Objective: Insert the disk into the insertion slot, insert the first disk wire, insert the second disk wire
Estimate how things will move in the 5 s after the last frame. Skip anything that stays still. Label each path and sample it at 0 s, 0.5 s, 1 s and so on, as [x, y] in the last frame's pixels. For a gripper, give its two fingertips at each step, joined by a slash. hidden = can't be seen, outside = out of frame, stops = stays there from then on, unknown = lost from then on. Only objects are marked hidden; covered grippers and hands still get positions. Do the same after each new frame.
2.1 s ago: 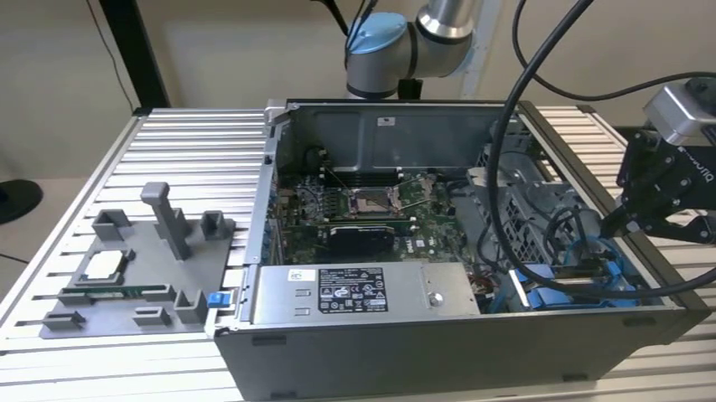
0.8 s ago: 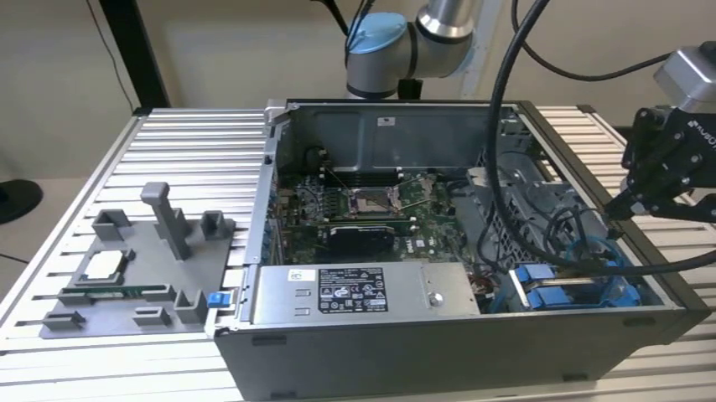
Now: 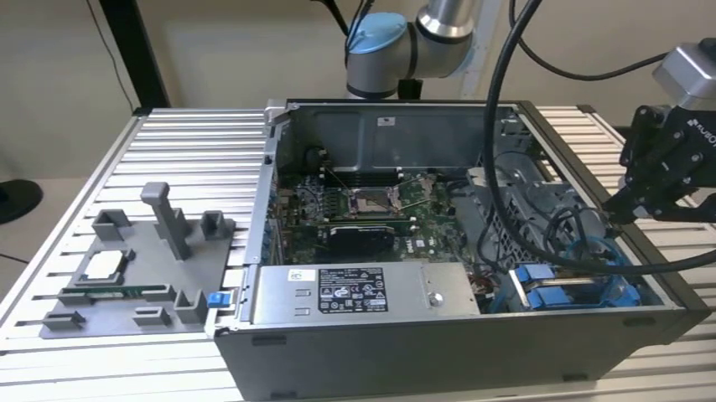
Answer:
gripper: [604, 174]/[644, 243] [604, 179]/[646, 248] [605, 183]/[650, 251] [606, 187]/[654, 255] [608, 190]/[656, 258] stops

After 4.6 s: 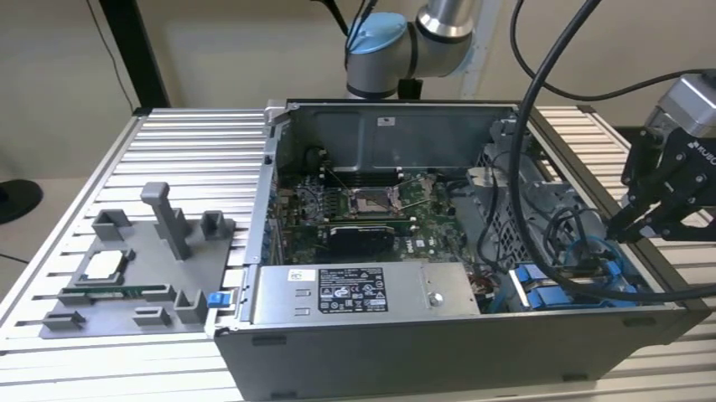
black disk wire with connector: [588, 211] [588, 211] [588, 211] [588, 210] [587, 209] [587, 209] [587, 209] [587, 208] [584, 205] [580, 203] [575, 201]
gripper: [606, 193]/[652, 261] [606, 193]/[651, 260] [606, 192]/[650, 260] [605, 191]/[649, 259] [605, 190]/[648, 258] [616, 229]/[616, 229] [616, 228]/[616, 228] [616, 227]/[616, 227] [617, 222]/[617, 222] [612, 220]/[612, 220] [605, 219]/[605, 219]

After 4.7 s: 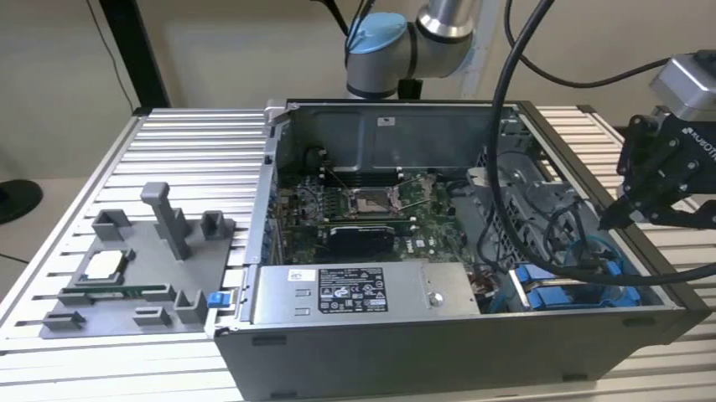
black disk wire with connector: [578, 202] [573, 201] [568, 200] [563, 199] [554, 200] [550, 203] [549, 205] [553, 210] [556, 214] stops
gripper: [609, 219]/[609, 219] [604, 218]/[604, 218] [597, 218]/[597, 218] [589, 220]/[589, 220] [576, 223]/[576, 223] [572, 226]/[572, 226] [573, 230]/[573, 230] [574, 235]/[574, 235] [575, 240]/[575, 240] [575, 244]/[575, 244] [577, 247]/[577, 247]

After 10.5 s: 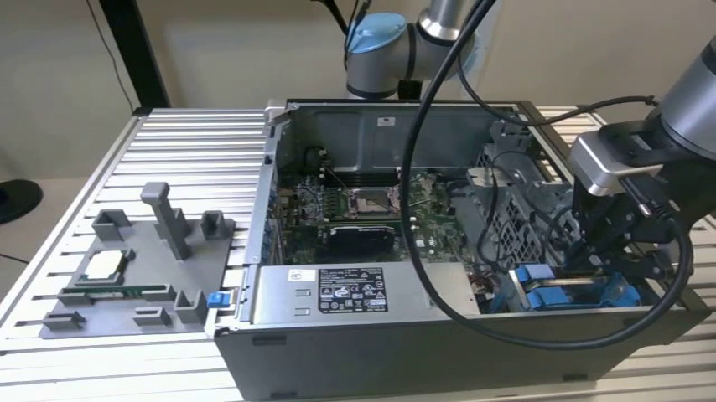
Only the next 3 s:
gripper: [576, 260]/[576, 260] [574, 263]/[574, 263] [558, 227]/[600, 296] [564, 217]/[608, 288] [573, 202]/[621, 274] [583, 187]/[635, 259] [590, 176]/[645, 249]

